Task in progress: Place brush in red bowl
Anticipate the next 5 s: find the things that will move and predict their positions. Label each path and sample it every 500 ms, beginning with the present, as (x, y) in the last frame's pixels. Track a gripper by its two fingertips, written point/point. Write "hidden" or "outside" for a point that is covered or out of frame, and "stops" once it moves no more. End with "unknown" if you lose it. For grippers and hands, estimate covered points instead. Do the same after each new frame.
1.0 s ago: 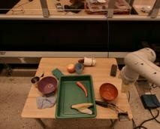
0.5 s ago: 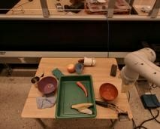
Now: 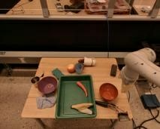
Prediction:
robot's right gripper: (123, 91)/(119, 76) (123, 91)/(119, 76) (123, 91)/(119, 76) (123, 91)/(119, 76) (126, 98)/(122, 82) (131, 105)/(128, 89) (125, 110)/(122, 94) (123, 111)/(122, 96) (119, 112)/(119, 97) (117, 114)/(117, 99) (117, 110)/(116, 103)

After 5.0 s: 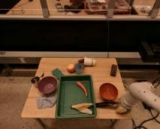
black-handled brush: (114, 106) (115, 105) (119, 102) (123, 99) (113, 93) (109, 86) (109, 85) (109, 85) (110, 87) (110, 89) (111, 93)
robot's right gripper: (117, 110)/(116, 103) (118, 106)/(118, 104) (126, 102)/(126, 99) (128, 99)/(128, 96) (115, 92)/(115, 89) (111, 85)/(111, 82) (112, 85)/(112, 82) (112, 86)/(112, 82) (114, 92)/(112, 79) (113, 93)/(111, 79) (114, 94)/(111, 78)

